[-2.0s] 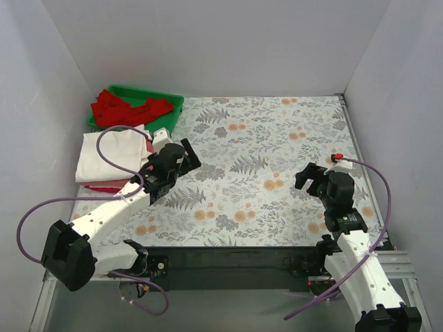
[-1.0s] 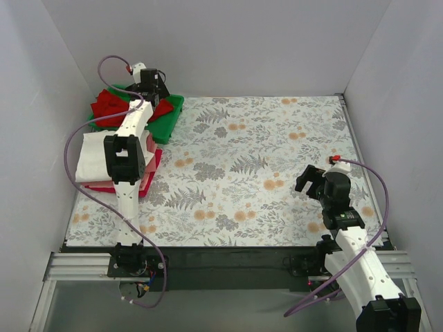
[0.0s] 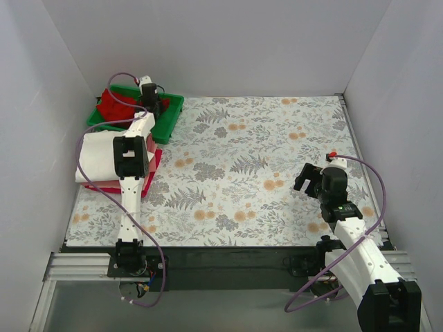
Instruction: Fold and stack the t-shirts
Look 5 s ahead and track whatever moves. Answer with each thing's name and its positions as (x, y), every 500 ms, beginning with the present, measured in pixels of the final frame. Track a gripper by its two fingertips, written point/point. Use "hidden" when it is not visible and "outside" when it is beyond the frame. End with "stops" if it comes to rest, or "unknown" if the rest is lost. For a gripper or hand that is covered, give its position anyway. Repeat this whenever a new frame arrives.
red t-shirt: (127, 109) (138, 100) (183, 88) (235, 125) (249, 153) (242, 161) (242, 161) (242, 161) (242, 161) (241, 161) (249, 148)
robot's left gripper: (158, 107)/(159, 106) (148, 77)/(150, 76) (192, 33)/(195, 33) (237, 50)/(239, 51) (215, 118)/(217, 118) (187, 133)/(206, 127) (195, 170)/(215, 164) (210, 186)/(222, 182) (218, 180)/(219, 180) (211, 177)/(212, 177) (206, 102)/(207, 102)
robot's right gripper: (297, 178)/(319, 185) (297, 175)/(318, 181) (297, 170)/(319, 174) (305, 166)/(328, 171) (301, 173)/(323, 178) (291, 179)/(312, 183) (296, 175)/(318, 181) (296, 177)/(317, 183) (297, 181)/(316, 187) (291, 185)/(291, 185) (311, 117)/(311, 117)

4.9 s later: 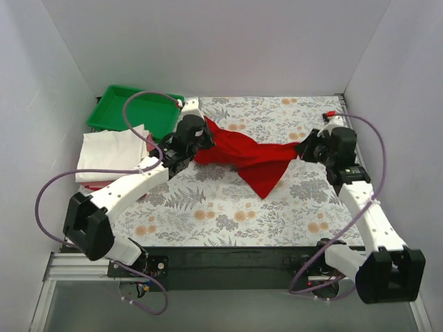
red t-shirt: (245, 154) (269, 120) (255, 143) (258, 110) (258, 84) (252, 142) (252, 158) (252, 158) (254, 158) (251, 172) (252, 181)
robot's left gripper: (212, 134)/(213, 134) (175, 65)/(176, 65) (180, 38)/(182, 38) (195, 40)/(196, 40) (182, 78)/(183, 78) (184, 183)/(201, 176) (190, 172)/(209, 164) (195, 186)/(214, 178) (194, 184)/(213, 176) (200, 210)/(219, 203) (237, 248)/(255, 248)
robot's right gripper: (296, 146)/(296, 146) (355, 89)/(355, 89) (369, 60)/(369, 60) (321, 38)/(321, 38) (329, 78)/(329, 78) (293, 185)/(315, 186) (297, 177)/(320, 182) (290, 183)/(311, 191) (304, 175)/(323, 185) (304, 175)/(324, 185) (305, 162)/(324, 171)

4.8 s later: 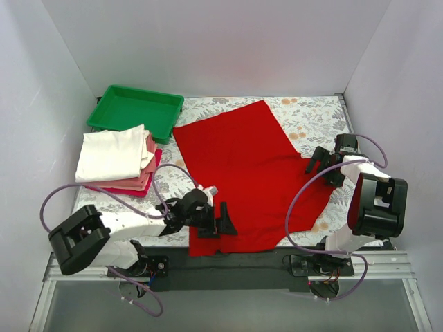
red t-shirt: (250, 181) (256, 182) (261, 183) (261, 183) (261, 177) (264, 157) (267, 154) (267, 154) (269, 156) (270, 159) (271, 160)
robot's left gripper: (219, 238)/(237, 235) (267, 250)/(283, 254) (278, 230)/(297, 240) (213, 158)/(235, 156) (196, 165)/(217, 160) (202, 176)/(221, 168) (213, 194)/(234, 188) (199, 185)/(221, 178) (198, 175)/(218, 166) (193, 171)/(212, 161) (190, 171)/(210, 161)
robot's right gripper: (306, 173)/(325, 183) (298, 144)/(315, 152) (296, 129)/(315, 135) (285, 175)/(305, 182) (290, 171)/(310, 179) (295, 136)/(314, 142) (293, 120)/(311, 124) (309, 135)/(330, 142) (298, 177)/(318, 186) (314, 189)/(330, 203) (315, 188)/(331, 203)

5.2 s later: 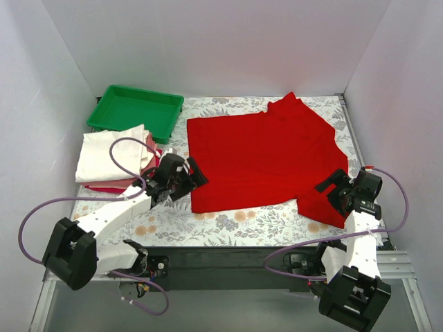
red t-shirt: (271, 160) (271, 160) (271, 160) (265, 160) (261, 160) (261, 160) (261, 160) (259, 165) (257, 167) (257, 164) (257, 158)
robot's left gripper: (188, 193)/(208, 181) (189, 219)/(201, 211) (195, 210)/(196, 209) (178, 203)/(179, 203) (172, 199)/(173, 199) (171, 199)/(172, 198) (171, 199)/(172, 198) (168, 202)/(169, 201) (168, 201)/(169, 201) (172, 192)/(172, 191) (173, 174)/(174, 174)
robot's right gripper: (316, 187)/(332, 203) (319, 187)/(334, 204) (318, 190)/(334, 206) (307, 192)/(325, 206) (283, 219)/(305, 225) (293, 222)/(313, 226) (293, 223)/(300, 224) (293, 228)/(293, 228) (297, 230)/(297, 230) (299, 207)/(299, 207) (300, 175)/(300, 175)

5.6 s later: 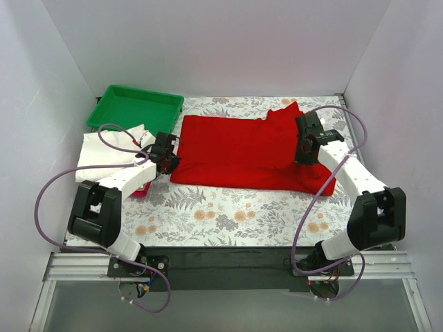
red t-shirt: (258, 151) (258, 150) (258, 150) (257, 150) (255, 147) (252, 145) (251, 145) (250, 145) (251, 147) (259, 158) (259, 172)
robot's left gripper: (174, 165)/(175, 164) (176, 162)/(177, 161) (171, 163)/(186, 148) (190, 168)/(208, 156) (185, 176)/(204, 165) (185, 176)/(204, 165) (184, 178)/(203, 166) (183, 178)/(203, 167) (183, 174)/(203, 163) (183, 177)/(203, 166) (181, 199)/(200, 186)
robot's right gripper: (303, 163)/(303, 163) (297, 156)/(297, 156) (283, 146)/(304, 147) (272, 164)/(291, 166) (268, 147)/(287, 149) (271, 120)/(290, 121) (267, 151)/(285, 153) (254, 135)/(271, 137) (280, 156)/(300, 160) (291, 173)/(311, 180) (296, 193)/(316, 203)

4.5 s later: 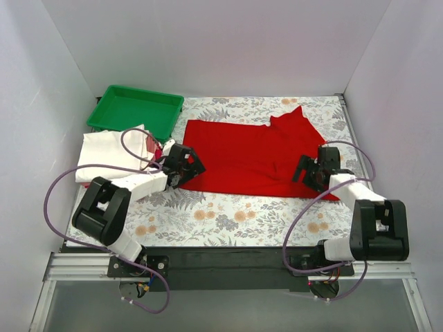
red t-shirt: (259, 158) (259, 172) (259, 179) stops
robot's left gripper: (183, 181)/(203, 169) (181, 206)/(199, 193) (176, 194)/(196, 181) (181, 151)/(200, 140) (183, 146)/(196, 140) (183, 146)/(192, 142) (184, 147)/(185, 147) stops
robot's right gripper: (293, 180)/(314, 188) (297, 197)/(317, 208) (300, 190)/(321, 200) (298, 180)/(320, 187) (297, 179)/(319, 185) (297, 178)/(319, 183) (294, 164)/(315, 170) (282, 117)/(302, 119) (278, 127)/(295, 127) (285, 131)/(292, 131) (290, 133)/(290, 133)

